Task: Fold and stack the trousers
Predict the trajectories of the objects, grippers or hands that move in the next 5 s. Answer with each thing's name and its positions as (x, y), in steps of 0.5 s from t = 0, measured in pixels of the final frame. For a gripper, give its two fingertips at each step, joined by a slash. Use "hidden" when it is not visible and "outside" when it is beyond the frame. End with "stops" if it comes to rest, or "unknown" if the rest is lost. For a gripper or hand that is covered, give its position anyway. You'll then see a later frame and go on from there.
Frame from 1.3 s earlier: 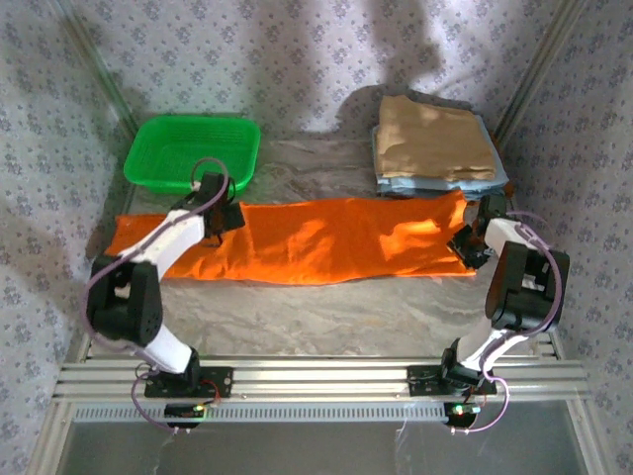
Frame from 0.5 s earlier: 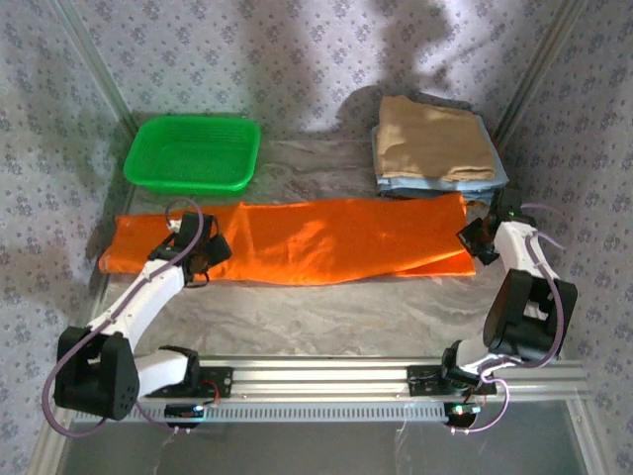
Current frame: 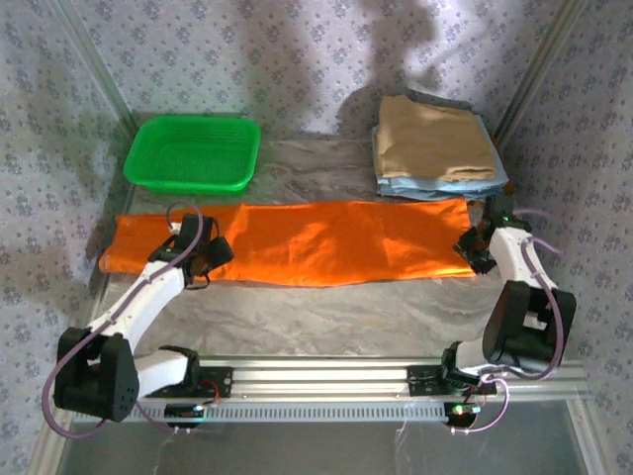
orange trousers: (294, 243) (296, 253) (297, 262) (299, 269) (299, 269) (299, 269) (299, 269) (298, 270) (289, 271) (271, 271) (260, 271)
robot's left gripper: (194, 265)/(221, 251) (184, 264)/(204, 246) (183, 289)/(196, 268) (184, 270)/(202, 251) (230, 270)/(252, 259) (220, 273)/(243, 259) (215, 270)/(240, 254) (211, 268)/(236, 252) (204, 266)/(229, 249) (196, 267)/(220, 249) (200, 268)/(223, 249)
robot's right gripper: (459, 252)/(469, 264) (422, 241)/(423, 241) (445, 261)/(446, 262) (427, 235)/(428, 236) (398, 242)/(405, 244) (436, 235)/(454, 246) (472, 266)/(493, 286) (474, 269)/(480, 275) (470, 257)/(471, 258) (392, 243)/(393, 244) (328, 241)/(330, 242)

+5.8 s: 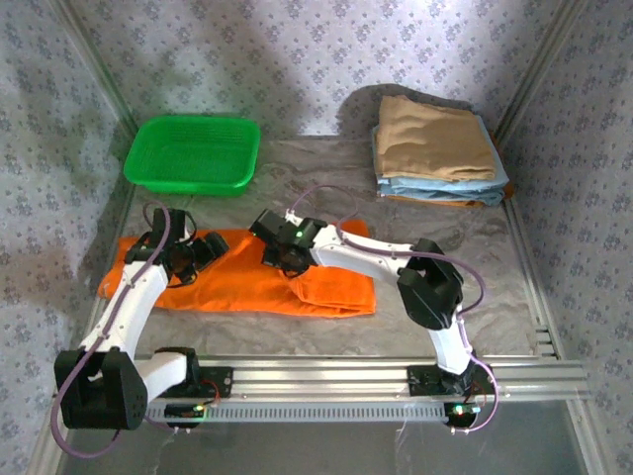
orange trousers: (242, 271) (242, 271) (242, 271) (242, 271) (263, 272) (283, 274) stops
robot's left gripper: (199, 268)/(222, 249) (200, 269)/(222, 251) (237, 262)/(252, 254) (265, 281)/(266, 281) (298, 284)/(299, 284) (304, 275)/(304, 275) (293, 274)/(294, 274) (295, 294)/(295, 294) stops
robot's right gripper: (279, 259)/(281, 259) (274, 255)/(297, 260) (350, 253)/(351, 253) (363, 271)/(364, 271) (401, 268)/(402, 269) (423, 261)/(432, 267) (405, 288)/(406, 288) (411, 282)/(429, 293) (402, 264)/(424, 274) (404, 270)/(409, 272) (398, 275)/(416, 284)

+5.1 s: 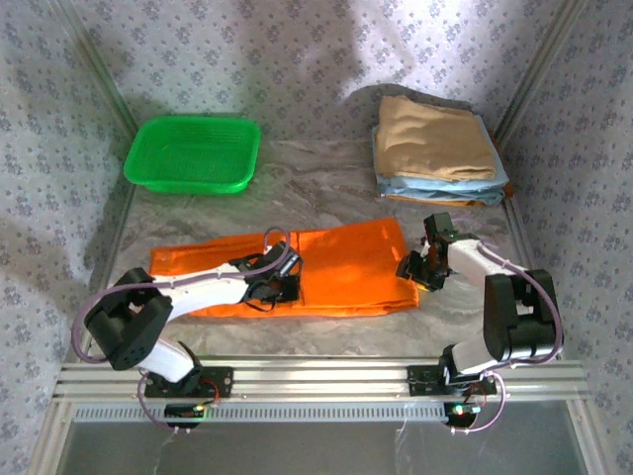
orange trousers: (287, 274) (287, 274) (326, 269) (327, 268) (302, 273) (290, 274) (282, 275) (278, 275) (278, 275) (282, 274) (293, 272)
robot's left gripper: (293, 293)/(293, 293) (282, 284)/(282, 284) (244, 276)/(244, 276) (210, 297)/(212, 296) (216, 302)/(216, 302) (218, 302)/(219, 302) (219, 304)/(219, 304) (206, 309)/(210, 304) (194, 273)/(197, 269) (237, 309)/(237, 309) (244, 303)/(244, 303)
robot's right gripper: (400, 276)/(415, 284) (409, 280)/(410, 281) (462, 253)/(463, 253) (431, 239)/(432, 240) (333, 231)/(334, 231) (261, 236)/(261, 236) (226, 278)/(227, 278) (213, 277)/(232, 281) (299, 250)/(300, 250) (327, 300)/(328, 300) (339, 292)/(340, 292)

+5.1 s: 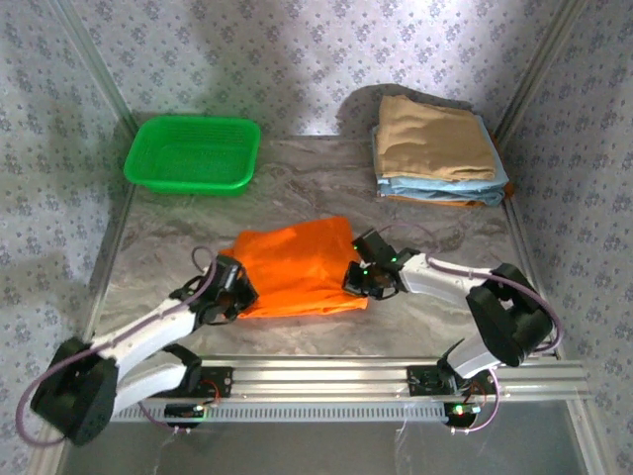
orange trousers: (295, 271) (303, 268) (305, 268) (299, 271) (298, 272) (298, 272) (298, 272) (298, 272) (296, 274) (290, 280) (284, 283)
stack of folded tan and blue trousers: (438, 151) (438, 151) (438, 151) (438, 151) (438, 151) (438, 152) (438, 152) (437, 153) (416, 165) (392, 178) (392, 178)
robot's left gripper: (253, 297)/(253, 297) (244, 276)/(256, 269) (252, 287)/(254, 285) (234, 298)/(243, 293) (232, 299)/(242, 293) (237, 279)/(246, 274) (234, 277)/(242, 272) (234, 276)/(240, 272) (232, 273)/(238, 269) (215, 288)/(237, 275) (203, 299)/(229, 284)
robot's right gripper: (347, 289)/(348, 289) (357, 251)/(358, 251) (337, 234)/(338, 234) (343, 225)/(348, 226) (371, 198)/(400, 202) (379, 188)/(402, 192) (390, 194)/(394, 195) (391, 199)/(394, 199) (363, 217)/(366, 217) (339, 231)/(349, 232) (335, 256)/(358, 257)

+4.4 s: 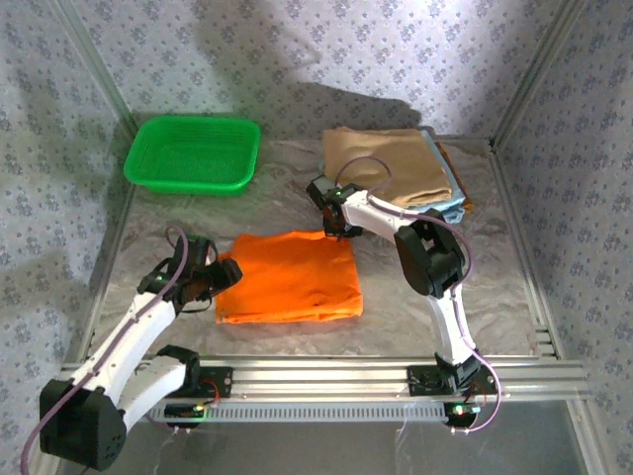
orange trousers: (291, 279) (285, 283) (283, 285) (284, 286) (285, 287) (287, 286) (289, 285) (289, 280) (299, 253) (330, 203) (380, 163)
robot's left gripper: (219, 284)/(236, 273) (207, 298)/(233, 284) (207, 303)/(229, 289) (219, 298)/(229, 291) (222, 298)/(223, 297) (208, 316)/(234, 296) (229, 293)/(230, 293) (224, 293)/(224, 292) (219, 273)/(220, 272) (272, 193)/(273, 193) (325, 153)/(326, 153)
robot's right gripper: (343, 231)/(347, 231) (331, 249)/(353, 250) (344, 283)/(366, 285) (340, 295)/(346, 296) (345, 289)/(346, 290) (351, 289)/(352, 289) (352, 286)/(353, 286) (352, 279)/(354, 279) (355, 264)/(356, 264) (402, 188)/(403, 188) (446, 153)/(447, 153)

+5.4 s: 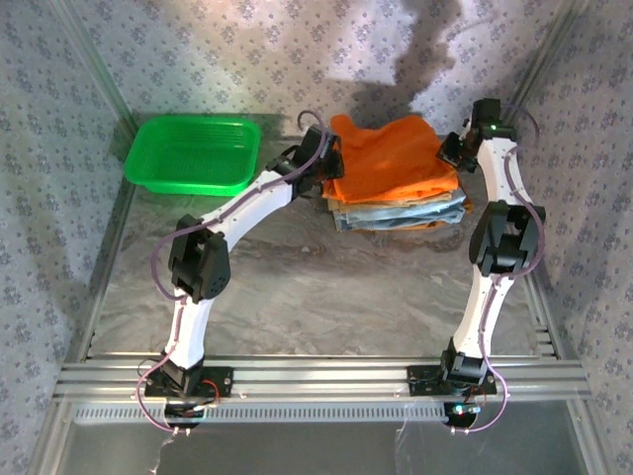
orange trousers: (390, 162) (386, 164) (384, 164) (384, 164) (390, 159) (420, 143) (448, 129) stops
stack of folded tan and blue trousers: (392, 178) (392, 178) (392, 178) (392, 178) (397, 174) (425, 160) (452, 148) stops
robot's left gripper: (329, 164)/(336, 162) (307, 186)/(331, 179) (293, 180)/(323, 172) (223, 245)/(255, 232) (195, 294)/(221, 277) (195, 296)/(225, 279) (194, 294)/(224, 276) (181, 274)/(214, 258) (161, 245)/(202, 233) (155, 255)/(190, 243) (169, 237)/(202, 229)
robot's right gripper: (441, 157)/(448, 161) (451, 172)/(462, 179) (459, 171)/(471, 179) (361, 190)/(382, 194) (332, 212)/(350, 217) (361, 188)/(377, 197) (394, 168)/(407, 177) (383, 180)/(413, 193) (390, 181)/(427, 191) (391, 202)/(428, 192) (417, 227)/(452, 224)

